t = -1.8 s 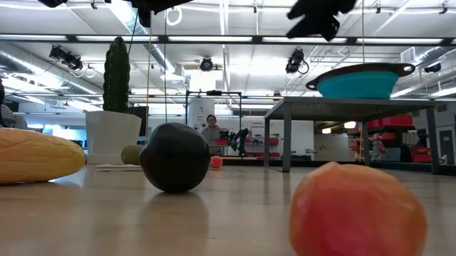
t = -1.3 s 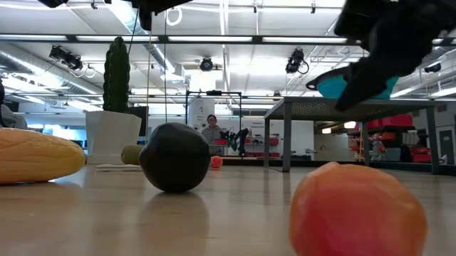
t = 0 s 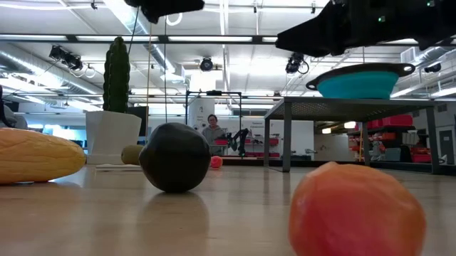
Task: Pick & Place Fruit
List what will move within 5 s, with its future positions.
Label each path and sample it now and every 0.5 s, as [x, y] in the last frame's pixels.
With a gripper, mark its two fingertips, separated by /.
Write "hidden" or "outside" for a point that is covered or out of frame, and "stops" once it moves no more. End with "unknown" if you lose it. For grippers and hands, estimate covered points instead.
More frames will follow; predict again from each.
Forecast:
dark purple plum: [175, 157] [175, 157] [195, 157] [194, 158] [190, 158] [187, 158] [190, 157] [198, 147] [228, 102] [275, 46] [289, 20]
robot's left gripper: [206, 5]/outside [183, 59]/[171, 42] [172, 139]/[158, 136] [179, 131]/[167, 124] [195, 113]/[190, 93] [221, 152]/[215, 141] [217, 170]/[211, 178] [214, 172]/[211, 180] [249, 123]/[256, 108] [293, 57]/[309, 14] [299, 36]/outside
robot's right gripper: [276, 40]/[274, 45] [277, 38]/[275, 46] [299, 27]/[290, 44] [307, 35]/[296, 50] [306, 35]/[295, 52] [306, 36]/[296, 52] [306, 37]/[296, 53] [306, 37]/[296, 53] [319, 20]/[300, 38] outside/[309, 3] [317, 5]/[302, 12]

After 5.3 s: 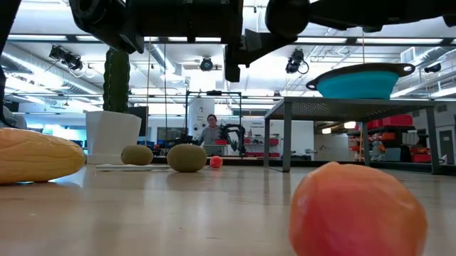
dark purple plum: [288, 15] [293, 14] [295, 15] [295, 16] [305, 11] [324, 13] [341, 14] [352, 9] [347, 23] [341, 38] [342, 47]
robot's left gripper: [298, 38]/outside [303, 31]/outside [303, 37]/outside [303, 37]/outside [306, 36]/outside [288, 7]/outside outside outside outside stops
robot's right gripper: [305, 11]/[296, 16] [279, 20]/[276, 21] [276, 18]/[275, 18] [277, 19]/[277, 18] [281, 18]/[283, 16] [305, 17]/[316, 12] [323, 22]/[335, 12] [335, 18]/[350, 11] [336, 41]/[348, 29] [327, 45]/[339, 35] [318, 56]/[330, 50]

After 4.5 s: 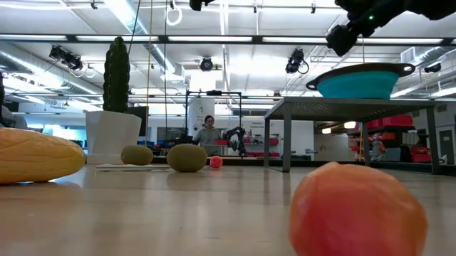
dark purple plum: [341, 38] [342, 47] [343, 56] [348, 56] hidden hidden hidden hidden hidden hidden hidden
robot's left gripper: outside outside outside outside outside [224, 31]/[246, 12] [196, 86]/[221, 80] [191, 120]/[213, 122] [184, 133]/[206, 135] [181, 143]/[203, 143] [181, 147]/[201, 147]
robot's right gripper: [327, 45]/[339, 35] [318, 56]/[330, 50] [326, 60]/[336, 62] [333, 58]/[344, 62] [329, 53]/[343, 59] [323, 2]/[315, 23] outside outside outside outside outside

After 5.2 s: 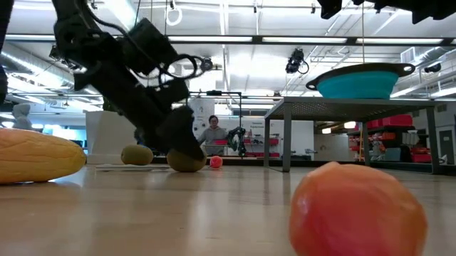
brown-green kiwi: [187, 158] [187, 158] [198, 151] [217, 76] [250, 12] [262, 0] [265, 0] [266, 1] [268, 0] [281, 8] [298, 17]
robot's left gripper: [184, 157]/[202, 161] [188, 165]/[202, 172] [206, 157]/[214, 161] [223, 88]/[232, 100] [256, 2]/[264, 21] outside/[274, 11] outside/[274, 15] outside/[276, 14] outside/[276, 14] outside/[276, 10] outside
robot's right gripper: outside outside outside outside/[287, 15] outside/[285, 2] outside/[280, 4] outside/[262, 5] outside/[250, 13] outside/[251, 2] outside/[251, 6] outside/[270, 15]

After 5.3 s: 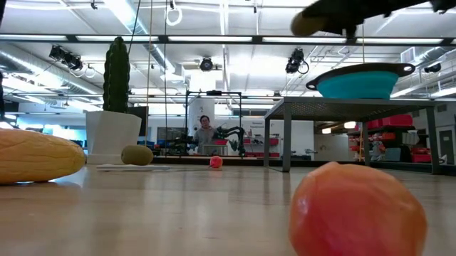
brown-green kiwi: [309, 23] [345, 42] hidden hidden hidden hidden hidden hidden hidden hidden hidden
robot's left gripper: outside [275, 40]/[294, 44] [271, 61]/[286, 58] [263, 24]/[276, 1] outside outside [242, 1]/outside [208, 75]/[228, 70] [212, 108]/[232, 108] [211, 141]/[231, 138] [204, 150]/[225, 148]
robot's right gripper: [302, 15]/[305, 26] [339, 42]/[350, 43] [349, 54]/[363, 50] [344, 57]/[363, 52] [321, 23]/[326, 35] [322, 13]/[323, 28] stops

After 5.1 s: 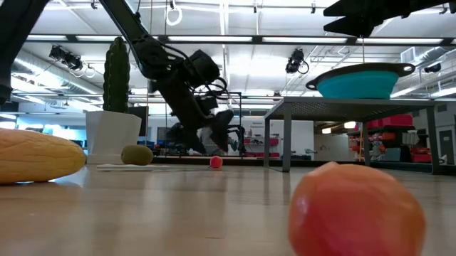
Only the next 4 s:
small red fruit: [216, 162] [216, 162] [216, 162] [215, 162] [224, 151] [252, 78] [269, 22] [273, 7] [274, 6]
robot's left gripper: [205, 153]/[226, 151] [203, 162]/[225, 161] [206, 161]/[223, 161] [209, 161]/[220, 161] [216, 157]/[224, 157] [249, 79]/[254, 74] [267, 15]/[272, 10] [272, 3]/outside [271, 15]/[275, 4]
robot's right gripper: [323, 14]/[323, 29] [323, 14]/[323, 29] [323, 14]/[323, 29] [323, 14]/[323, 29] [321, 5]/[322, 24] outside/[317, 12] outside outside/[291, 11] [279, 8]/[276, 3]

